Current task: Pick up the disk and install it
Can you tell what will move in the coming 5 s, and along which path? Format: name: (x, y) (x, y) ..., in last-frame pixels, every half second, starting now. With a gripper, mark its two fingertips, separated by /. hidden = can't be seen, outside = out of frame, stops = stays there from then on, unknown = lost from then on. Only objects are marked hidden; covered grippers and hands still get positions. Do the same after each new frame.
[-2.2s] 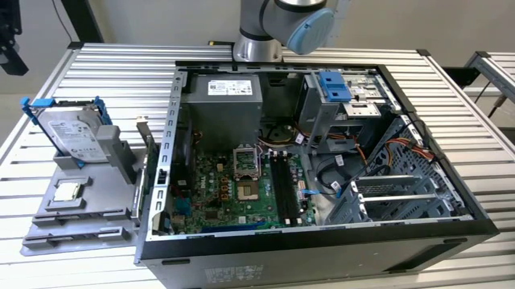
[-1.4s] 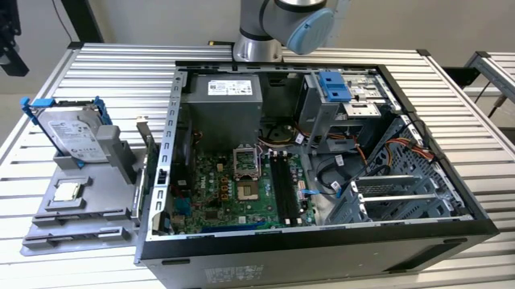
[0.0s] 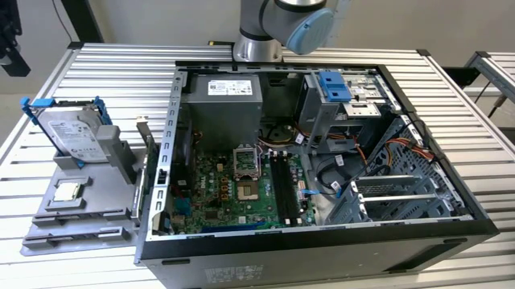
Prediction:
gripper: (24, 60)/(6, 83) (27, 49)/outside (27, 50)/outside (29, 51)/outside (29, 52)/outside (31, 55)/(1, 94) (31, 56)/(2, 94) (32, 56)/(3, 95) (32, 56)/(3, 95) (33, 59)/(5, 98) (37, 64)/(10, 103)

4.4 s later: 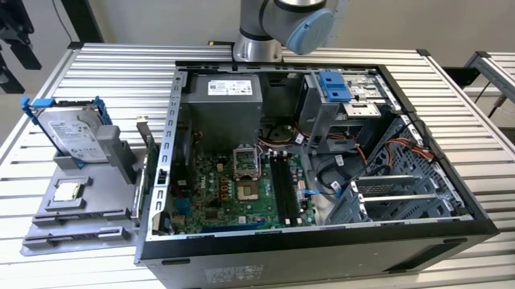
gripper: (33, 58)/(4, 97) (36, 63)/(9, 102) (39, 68)/(13, 107) (40, 72)/(17, 111) (41, 76)/(20, 114) (43, 80)/(23, 119) (46, 84)/(26, 123) (48, 88)/(30, 127) (51, 92)/(34, 130) stops

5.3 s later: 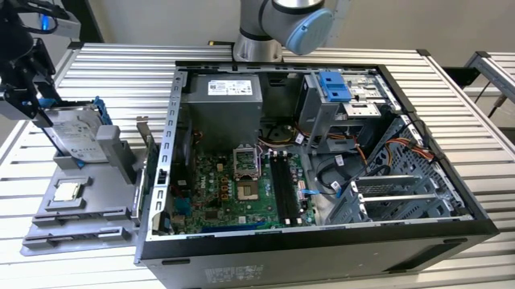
gripper: (53, 94)/(37, 132) (54, 95)/(38, 132) (55, 96)/(39, 134) (56, 98)/(41, 135) (57, 99)/(42, 136) (57, 100)/(42, 137) (58, 100)/(42, 137) (58, 100)/(42, 137) (58, 100)/(42, 137) (54, 123)/(54, 123) (54, 123)/(54, 123)

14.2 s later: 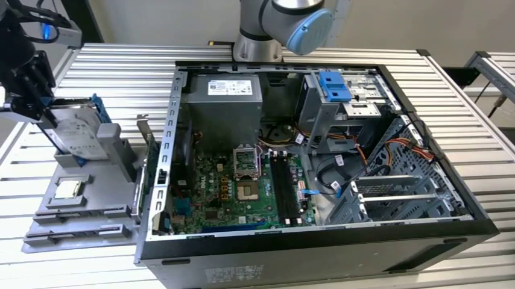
hard disk in blue caddy: (72, 127) (72, 125) (71, 123) (70, 121) (69, 119) (68, 117) (67, 116) (66, 115) stops
gripper: (51, 124)/(51, 124) (49, 121)/(49, 121) (48, 119)/(48, 119) (46, 116)/(46, 116) (44, 114)/(44, 114) (43, 112)/(43, 112) (41, 110)/(41, 110) (40, 109)/(40, 109) stops

